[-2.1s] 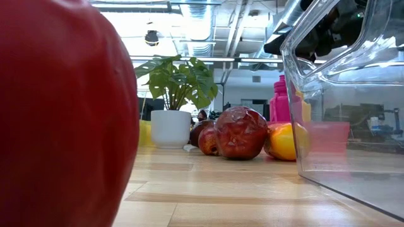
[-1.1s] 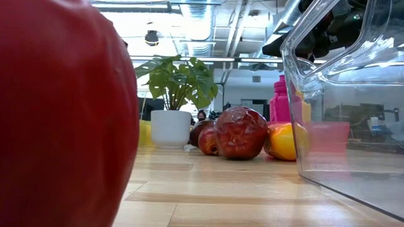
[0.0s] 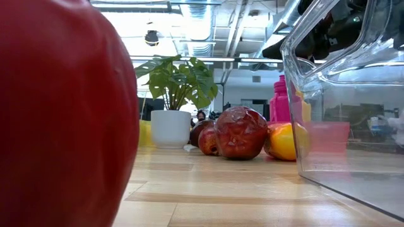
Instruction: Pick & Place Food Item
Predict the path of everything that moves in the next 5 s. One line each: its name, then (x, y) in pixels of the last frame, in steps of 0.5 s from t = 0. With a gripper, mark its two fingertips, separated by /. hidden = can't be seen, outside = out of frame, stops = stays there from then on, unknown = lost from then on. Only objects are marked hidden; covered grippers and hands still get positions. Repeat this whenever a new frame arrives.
red tuna can: hidden hidden hidden hidden hidden (129, 125) (130, 126) (130, 126) (134, 117) (142, 93) (145, 19)
robot's left gripper: (120, 95)/(84, 94) (112, 108)/(75, 113) (107, 125)/(70, 133) (112, 123)/(91, 129) (117, 114)/(101, 116) (121, 122)/(97, 123) (139, 136)/(110, 139) (139, 133)/(118, 135) (135, 133)/(125, 134) (155, 102)/(148, 99) (165, 20)/(161, 10)

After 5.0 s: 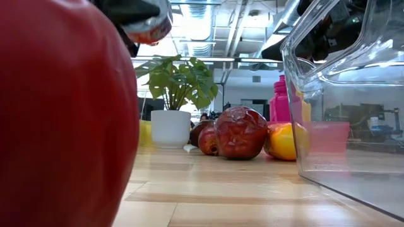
red tuna can: (145, 19) (150, 30) (155, 42) (159, 40) (164, 38) (168, 36) (170, 34) (172, 37) stops
robot's left gripper: (165, 20)/(161, 10) (169, 41)/(169, 30) (170, 46)/(171, 35) (171, 43)/(173, 31) (177, 44)/(178, 32) (185, 42)/(186, 28) (188, 36)/(188, 21) (189, 44)/(190, 31) (189, 44)/(190, 31) (189, 43)/(190, 31) (189, 40)/(190, 27)
robot's right gripper: (263, 56)/(263, 56) (261, 49)/(261, 49) (261, 47)/(261, 47) (260, 46)/(260, 46) (260, 46)/(260, 46) (264, 41)/(264, 41) (268, 37)/(268, 37) (266, 23)/(265, 27) (259, 25)/(258, 44) (216, 30)/(218, 53) (188, 37)/(192, 62)

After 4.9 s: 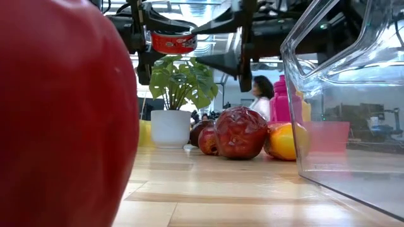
red tuna can: (174, 37) (174, 37) (173, 33) (172, 33) (180, 28) (200, 15) (238, 16) (302, 38) (367, 60) (395, 60) (400, 45)
robot's left gripper: (189, 40)/(190, 27) (189, 40)/(190, 27) (189, 39)/(190, 26) (190, 39)/(190, 24) (188, 36)/(188, 3) (173, 7)/outside (171, 7)/outside (171, 7)/outside (171, 8)/outside (171, 11)/outside (171, 11)/outside
robot's right gripper: (193, 33)/(197, 58) (177, 26)/(181, 52) (178, 30)/(180, 48) (178, 30)/(180, 47) (178, 30)/(180, 46) (192, 4)/(193, 24) (259, 2)/(258, 24) outside/(352, 22) outside outside outside

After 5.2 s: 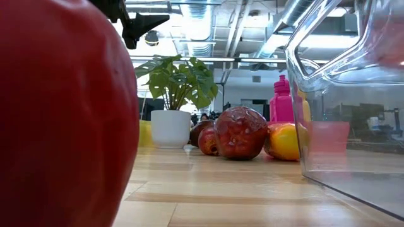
red tuna can: (401, 39) (395, 76) (396, 113) (402, 149) (403, 156) stops
robot's left gripper: (171, 13)/outside (170, 18)/outside (170, 18)/outside (170, 18)/outside (170, 18)/outside (170, 18)/outside (170, 18)/outside (170, 18)/outside (168, 21)/outside (165, 40)/(162, 11) (174, 89)/(175, 79)
robot's right gripper: outside outside outside outside outside outside outside outside (301, 2)/(295, 7) (304, 13)/(304, 14) (312, 16)/(312, 17)

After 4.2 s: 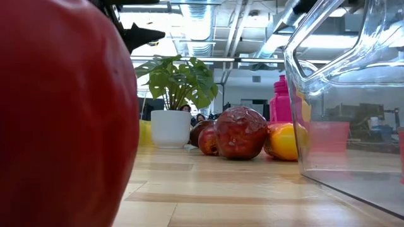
small red pomegranate: (213, 140) (213, 140) (213, 140) (213, 140) (213, 140) (213, 140) (212, 140) (210, 135) (195, 104) (167, 52) (144, 46)
robot's left gripper: (166, 30)/outside (167, 63)/(166, 41) (181, 94)/(182, 88) (201, 115)/(204, 117) (208, 128)/(210, 129) (212, 143)/(214, 147) (213, 146)/(215, 150) (212, 145)/(214, 148) (197, 109)/(199, 107) (170, 55)/(174, 49) (136, 55)/(143, 54)
robot's right gripper: (302, 7)/(298, 11) (308, 14)/(308, 14) (312, 19)/(312, 19) (312, 18)/(312, 19) (313, 19)/(312, 20) (313, 19)/(312, 20) (313, 20)/(312, 21) (313, 22)/(312, 22) stops

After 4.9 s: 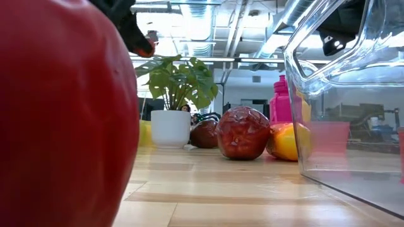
robot's left gripper: (145, 51)/(151, 48) (106, 83)/(116, 87) (96, 108)/(108, 111) (99, 110)/(113, 113) (104, 101)/(118, 100) (121, 82)/(127, 75) (137, 38)/(135, 30) (160, 51)/(159, 43) (179, 71)/(178, 65) (210, 81)/(211, 79) (219, 83)/(220, 81)

